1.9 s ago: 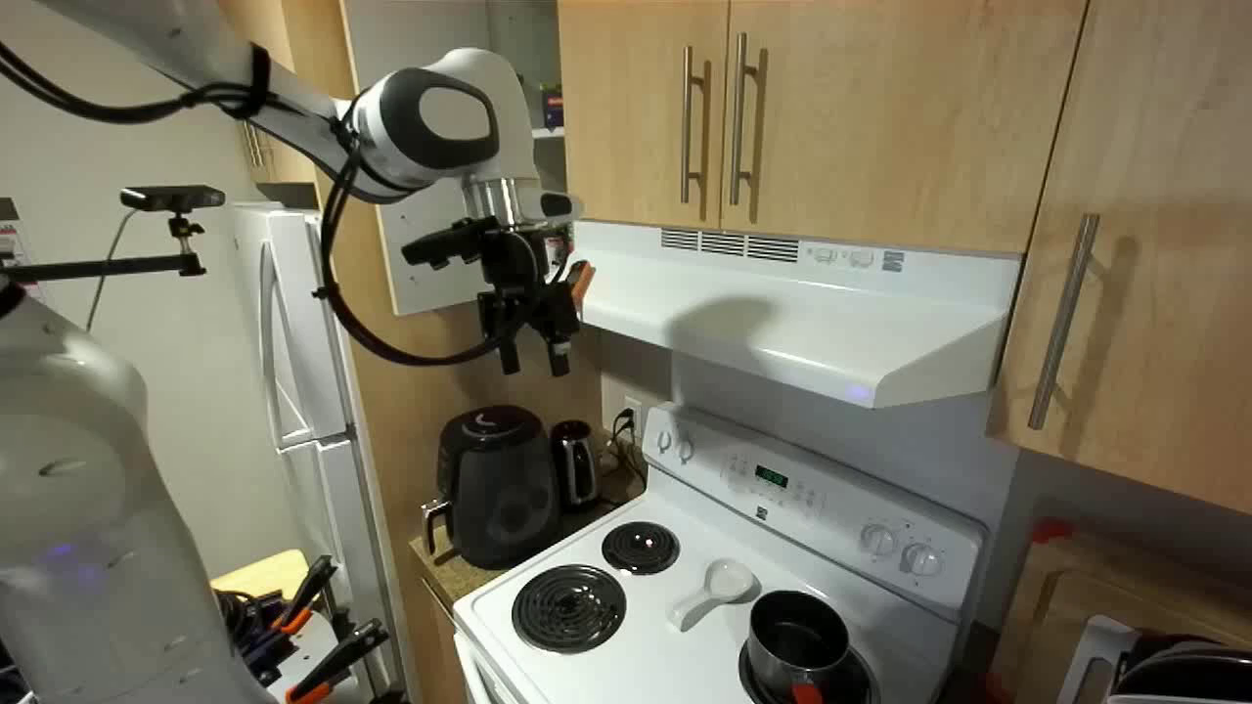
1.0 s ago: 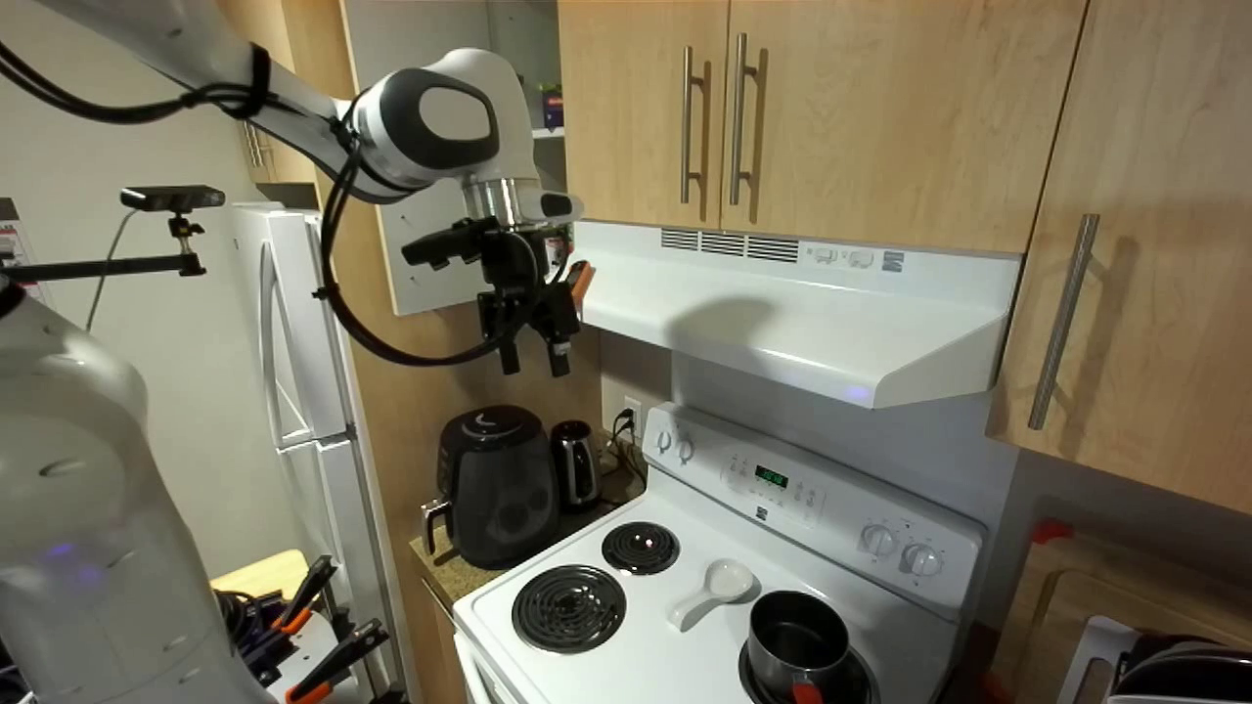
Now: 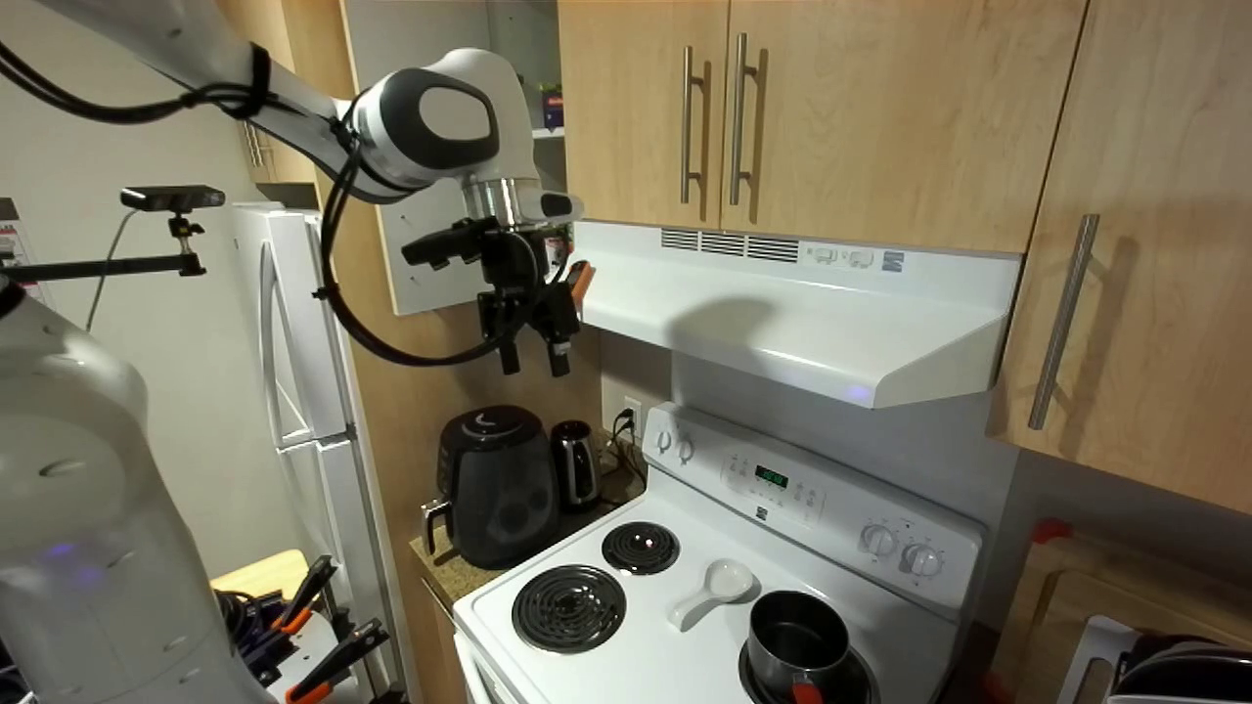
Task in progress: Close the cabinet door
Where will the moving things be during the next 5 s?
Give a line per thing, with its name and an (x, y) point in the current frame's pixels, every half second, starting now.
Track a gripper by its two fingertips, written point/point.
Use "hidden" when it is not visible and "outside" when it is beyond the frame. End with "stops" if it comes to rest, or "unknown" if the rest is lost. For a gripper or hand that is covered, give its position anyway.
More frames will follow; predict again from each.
gripper: (560, 376)/(516, 374) (560, 375)/(515, 374) (529, 357)/(483, 359) (492, 341)/(445, 347) (517, 314)/(471, 320) (504, 305)/(456, 311) (448, 299)/(397, 305) (414, 309)/(362, 317) (377, 323)/(324, 331) (405, 299)/(355, 305) (408, 262)/(358, 268)

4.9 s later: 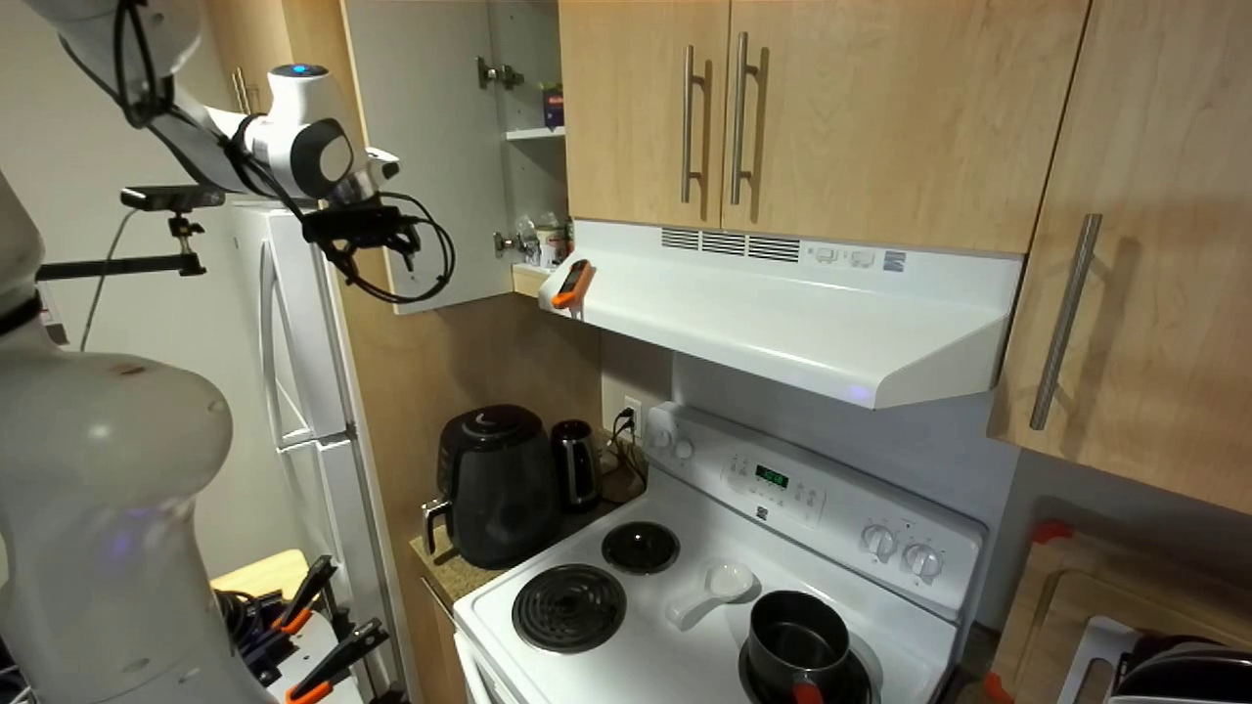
gripper: (409, 270)/(359, 276) (403, 243)/(353, 249) (399, 217)/(350, 221) (397, 194)/(347, 196) (372, 181)/(320, 178) stops

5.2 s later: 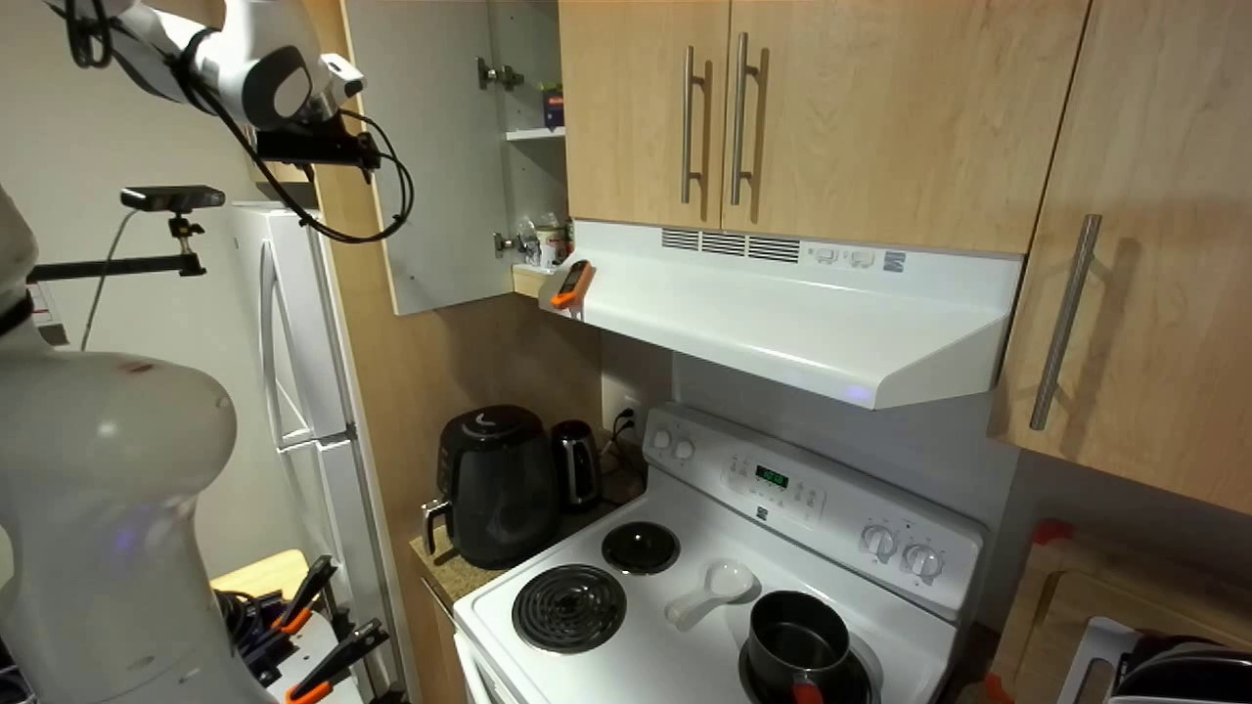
gripper: (367, 181)/(315, 178) (367, 181)/(315, 178) (367, 181)/(315, 178) (367, 180)/(314, 178) (370, 178)/(319, 176) (370, 176)/(320, 175) (374, 179)/(326, 178) (375, 180)/(326, 181) (330, 149)/(278, 150) (341, 144)/(290, 149) (365, 152)/(318, 162)

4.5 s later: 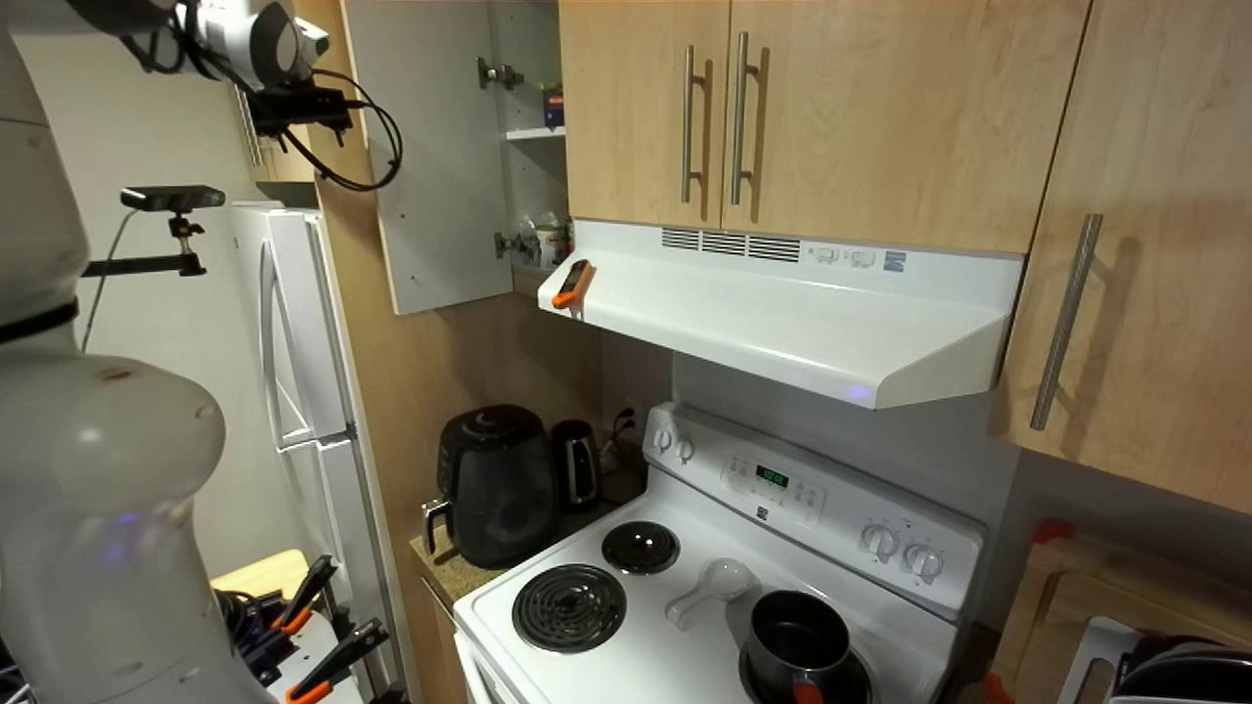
gripper: (339, 144)/(288, 149) (364, 151)/(317, 162) (370, 157)/(324, 168) (386, 147)/(344, 161) (386, 143)/(349, 161) (405, 148)/(373, 168) (414, 149)/(385, 171) (417, 145)/(389, 166) (425, 120)/(402, 146) (428, 87)/(410, 119) (402, 119)/(368, 135)

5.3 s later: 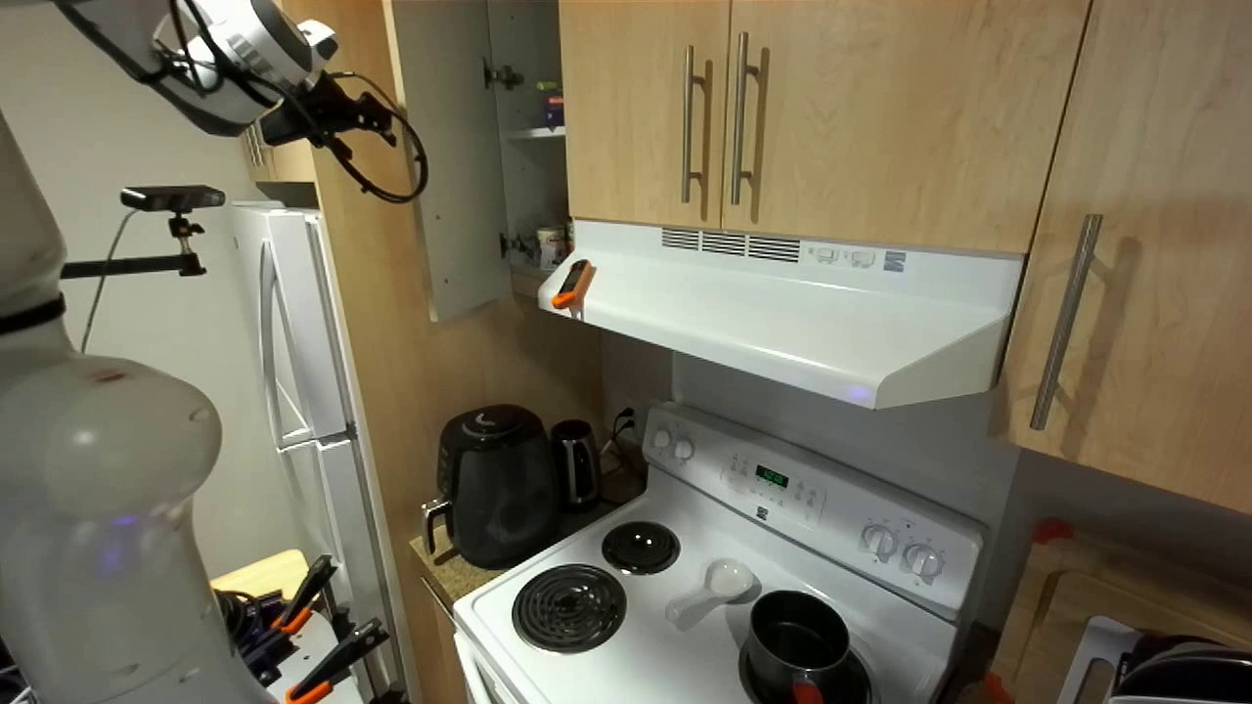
wooden cabinet door: (454, 149) (462, 149) (471, 149) (481, 148) (498, 146) (515, 144) (524, 141) stops
gripper: (394, 143)/(353, 154) (402, 145)/(362, 159) (418, 146)/(381, 165) (455, 138)/(423, 164) (497, 116)/(471, 149) (447, 138)/(415, 157) (424, 169)/(387, 170) (456, 180)/(423, 173) (487, 171)/(456, 166) (521, 162)/(489, 158) (547, 136)/(512, 132)

